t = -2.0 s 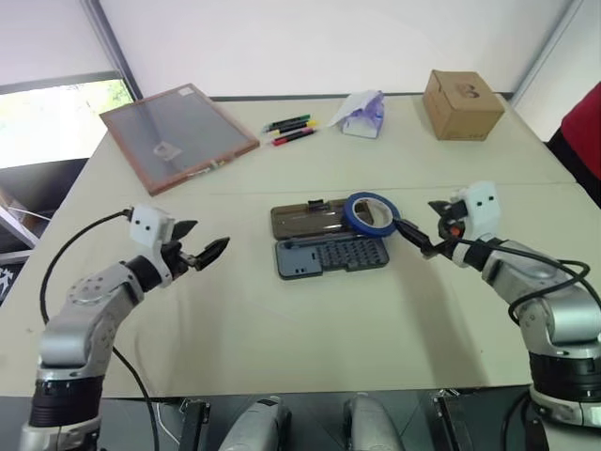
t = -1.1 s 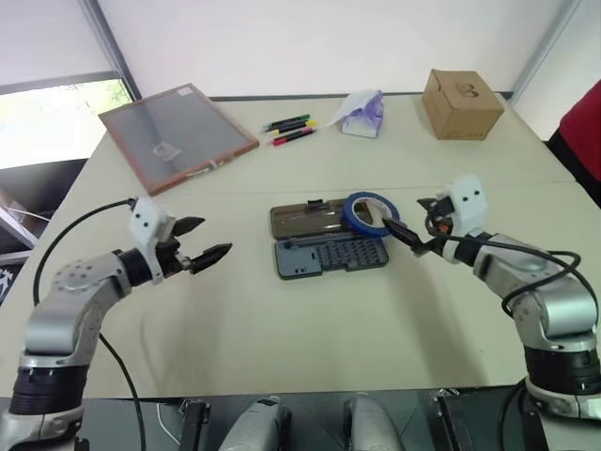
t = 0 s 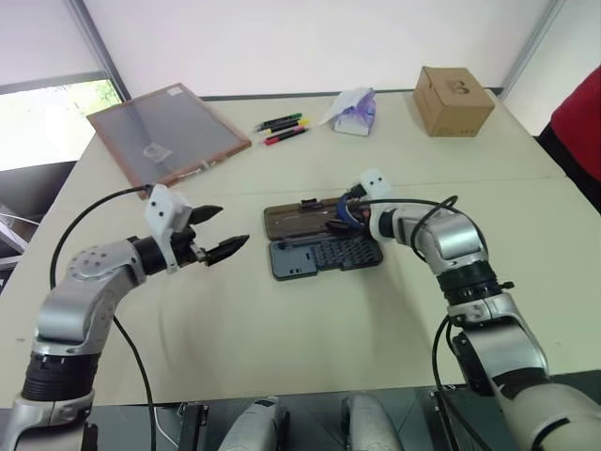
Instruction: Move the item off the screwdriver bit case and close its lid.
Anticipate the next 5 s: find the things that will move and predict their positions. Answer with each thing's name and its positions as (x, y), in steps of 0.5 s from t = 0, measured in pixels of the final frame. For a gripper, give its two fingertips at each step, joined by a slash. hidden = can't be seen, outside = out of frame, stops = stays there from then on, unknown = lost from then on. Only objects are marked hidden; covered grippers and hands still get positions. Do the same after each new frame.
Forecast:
blue tape roll: (363, 213) (406, 212) (461, 214) (502, 225) (506, 228) hidden (506, 228) stops
screwdriver bit case with tinted lid: (328, 237) (328, 237) (328, 237) (328, 237) (328, 237) (328, 237) (328, 237) (330, 224) (330, 272) (324, 290) (323, 286)
left gripper: (223, 208)/(250, 236) (235, 210)/(261, 240) (253, 213)/(276, 246) (263, 215)/(285, 249) (237, 192)/(261, 216) (249, 180)/(270, 202) (276, 189)/(294, 213) (281, 205)/(284, 210) (285, 230)/(286, 235) (288, 241)/(288, 244) (284, 238)/(284, 243)
right gripper: (344, 195)/(326, 224) (386, 195)/(368, 221) (439, 195)/(423, 218) (469, 195)/(453, 218) (501, 166)/(483, 189) (408, 169)/(377, 195) (405, 187)/(378, 205) (410, 196)/(382, 214) (438, 234)/(405, 258) (433, 252)/(407, 280) (429, 250)/(403, 278)

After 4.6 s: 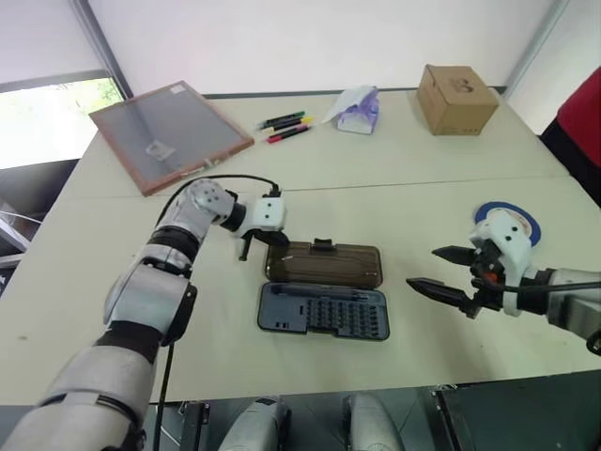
screwdriver bit case with tinted lid: (324, 290) (322, 285) (321, 279) (322, 277) (322, 277) (322, 277) (322, 277) (320, 277) (315, 276) (313, 276) (311, 274)
left gripper: (287, 241)/(287, 244) (283, 238)/(284, 242) (279, 235)/(280, 240) (279, 212)/(281, 245) (285, 241)/(287, 267) (285, 285)/(284, 294) (283, 298)/(281, 301) (283, 295)/(281, 298) (284, 294)/(282, 297) (283, 274)/(282, 277) (269, 213)/(268, 216)
right gripper: (432, 251)/(406, 280) (429, 250)/(402, 277) (425, 248)/(399, 275) (424, 248)/(398, 274) (420, 226)/(393, 252) (402, 201)/(376, 225) (372, 207)/(354, 230) (355, 220)/(346, 236) (349, 225)/(348, 233) (347, 224)/(347, 229) (348, 223)/(348, 227)

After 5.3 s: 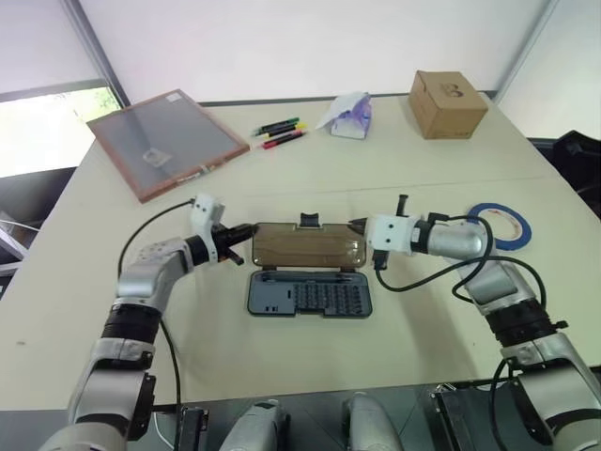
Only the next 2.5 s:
screwdriver bit case with tinted lid: (309, 270) (312, 281) (316, 292) (319, 296) (320, 296) (316, 294)
left gripper: (258, 225)/(257, 229) (276, 247)/(275, 251) (294, 268)/(293, 272) (304, 226)/(304, 229) (318, 235)/(316, 237) (313, 263)/(310, 266)
right gripper: (348, 222)/(348, 225) (383, 207)/(373, 230) (417, 193)/(398, 234) (355, 277)/(347, 309) (321, 310)/(320, 325) (310, 314)/(312, 324)

